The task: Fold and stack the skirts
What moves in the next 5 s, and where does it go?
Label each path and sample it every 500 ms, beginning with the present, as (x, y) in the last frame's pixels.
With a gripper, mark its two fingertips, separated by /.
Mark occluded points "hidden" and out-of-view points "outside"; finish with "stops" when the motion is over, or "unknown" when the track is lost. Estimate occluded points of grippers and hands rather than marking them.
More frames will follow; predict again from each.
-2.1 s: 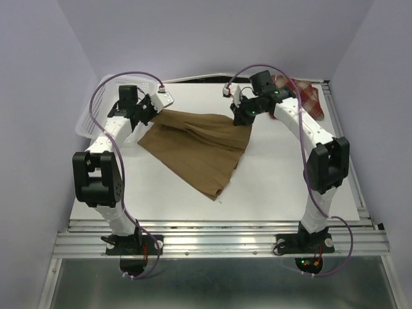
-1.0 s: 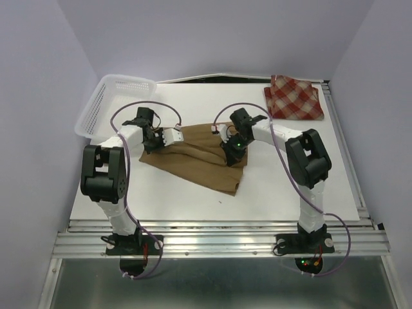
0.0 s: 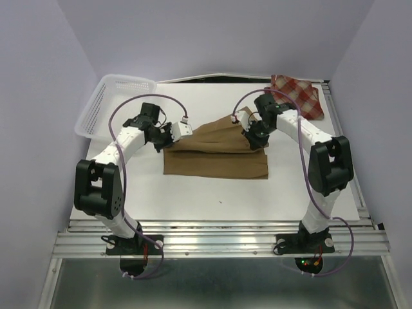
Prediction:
brown skirt: (220, 148) (220, 150) (214, 149) (218, 153) (219, 156) (219, 157) (219, 158) (220, 158) (220, 158) (220, 156) (216, 145)
robot's left gripper: (171, 146)/(171, 146) (171, 157)/(171, 157) (164, 121)/(164, 121) (167, 151)/(167, 151) (167, 152)/(167, 152) (163, 152)/(163, 152) (165, 168)/(166, 169) (156, 157)/(158, 172) (170, 167)/(172, 174) (168, 169)/(170, 177) (166, 148)/(171, 163)
robot's right gripper: (255, 148)/(255, 148) (253, 156)/(253, 156) (250, 114)/(250, 114) (252, 154)/(252, 154) (251, 148)/(251, 148) (254, 150)/(254, 150) (251, 165)/(251, 165) (255, 166)/(259, 152) (249, 171)/(251, 168) (251, 179)/(252, 177) (248, 135)/(249, 131)

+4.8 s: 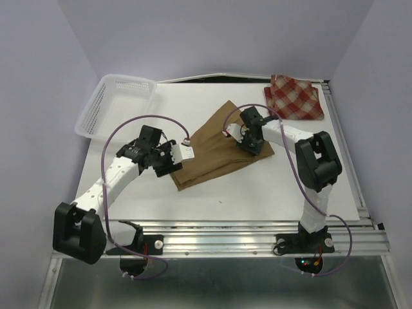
brown skirt: (219, 147) (212, 142) (213, 139) (218, 141) (220, 142) (220, 142) (220, 142) (220, 142) (220, 143) (220, 143) (219, 150)
robot's left gripper: (168, 157)/(172, 171) (165, 143)/(169, 158) (175, 154)/(175, 165) (201, 178)/(197, 192) (196, 174)/(192, 190) (210, 183)/(203, 198) (227, 182)/(223, 196) (224, 179)/(222, 192) (218, 178)/(217, 192) (215, 185)/(214, 188) (206, 198)/(206, 198)
robot's right gripper: (254, 153)/(256, 150) (224, 130)/(226, 126) (224, 156)/(226, 153) (239, 153)/(241, 148) (233, 154)/(235, 148) (229, 168)/(231, 164) (227, 169)/(229, 165) (226, 170)/(228, 167) (226, 171)/(228, 168) (226, 171)/(228, 168) (230, 145)/(235, 141)

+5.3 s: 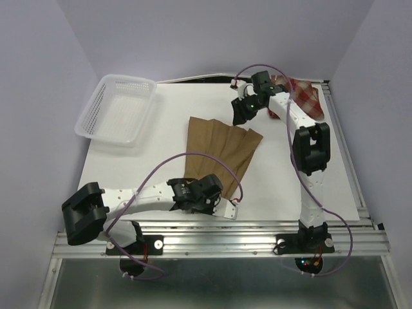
robot's left gripper: (207, 205)/(207, 205) (212, 190)/(212, 190) (205, 154)/(205, 154) (212, 146)/(212, 146) (213, 147)/(213, 147) (213, 144)/(213, 144) (219, 143)/(219, 143) (221, 141)/(221, 141) (227, 135)/(221, 141) (220, 129)/(211, 141) (202, 115)/(208, 133)
robot's right gripper: (233, 125)/(238, 121) (228, 144)/(231, 141) (225, 153)/(227, 150) (224, 154)/(229, 149) (227, 136)/(231, 133) (226, 145)/(226, 144) (225, 145)/(226, 145) (225, 146)/(225, 146) (225, 146)/(225, 146) (226, 146)/(227, 145) (229, 111)/(238, 105)

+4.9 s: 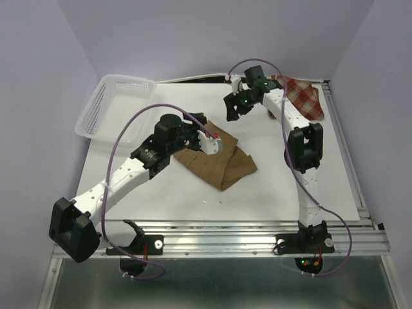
brown skirt: (215, 155) (215, 155) (213, 154) (213, 142) (213, 142) (213, 142) (213, 142) (213, 142) (211, 140) (211, 139) (213, 136)
robot's left gripper: (204, 115)/(207, 133) (216, 121)/(221, 127) (210, 133)/(216, 132) (193, 106)/(203, 118) (191, 110)/(200, 122) (208, 137)/(212, 155) (209, 142)/(212, 161) (210, 147)/(212, 167) (216, 151)/(216, 169) (219, 151)/(220, 163) (209, 150)/(211, 166)
robot's right gripper: (227, 120)/(236, 113) (224, 135)/(227, 134) (220, 160)/(224, 161) (225, 129)/(229, 126) (225, 146)/(231, 145) (240, 143)/(252, 148) (236, 152)/(246, 163) (237, 154)/(239, 156) (236, 145)/(236, 145) (236, 143)/(236, 143) (243, 135)/(243, 135)

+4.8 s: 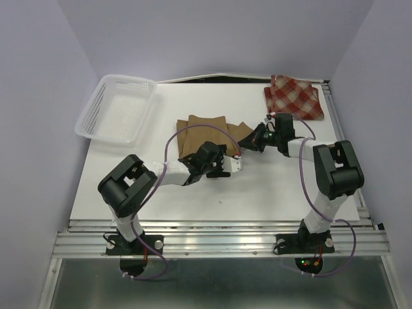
brown skirt: (211, 138) (215, 133) (215, 133) (215, 133) (215, 133) (218, 131) (227, 126) (228, 124) (227, 123) (228, 116) (236, 104)
robot's left gripper: (217, 150)/(219, 167) (207, 126)/(214, 141) (189, 111)/(203, 117) (179, 143)/(194, 139) (185, 155)/(199, 146) (193, 144)/(202, 138) (210, 133)/(218, 129) (207, 136)/(213, 132) (205, 130)/(212, 128) (201, 131)/(215, 128) (193, 138)/(209, 137)
robot's right gripper: (237, 143)/(237, 143) (242, 123)/(247, 125) (249, 114)/(263, 120) (243, 125)/(256, 129) (232, 123)/(244, 125) (232, 125)/(236, 125) (242, 118)/(242, 118) (237, 115)/(249, 118) (230, 117)/(240, 119) (235, 117)/(238, 117) (245, 94)/(248, 93)

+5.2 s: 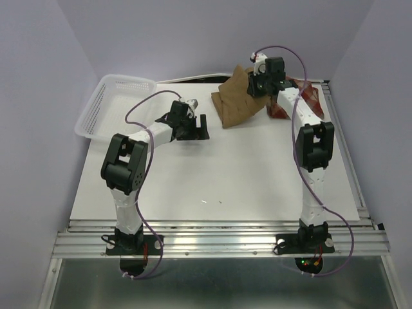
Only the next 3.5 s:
brown skirt: (241, 98) (256, 88) (269, 81) (279, 71) (287, 86) (290, 92) stops
robot's left gripper: (193, 138)/(209, 138) (193, 141)/(209, 141) (193, 141)/(209, 141) (193, 141)/(209, 141) (194, 140)/(210, 140) (194, 140)/(210, 140) (189, 124)/(206, 128) (170, 107)/(189, 111)
robot's right gripper: (249, 90)/(252, 89) (262, 78)/(266, 77) (272, 71)/(276, 69) (284, 64)/(289, 62) (299, 82)/(303, 81) (300, 95)/(305, 93) (299, 93)/(318, 89) (304, 69)/(325, 65)

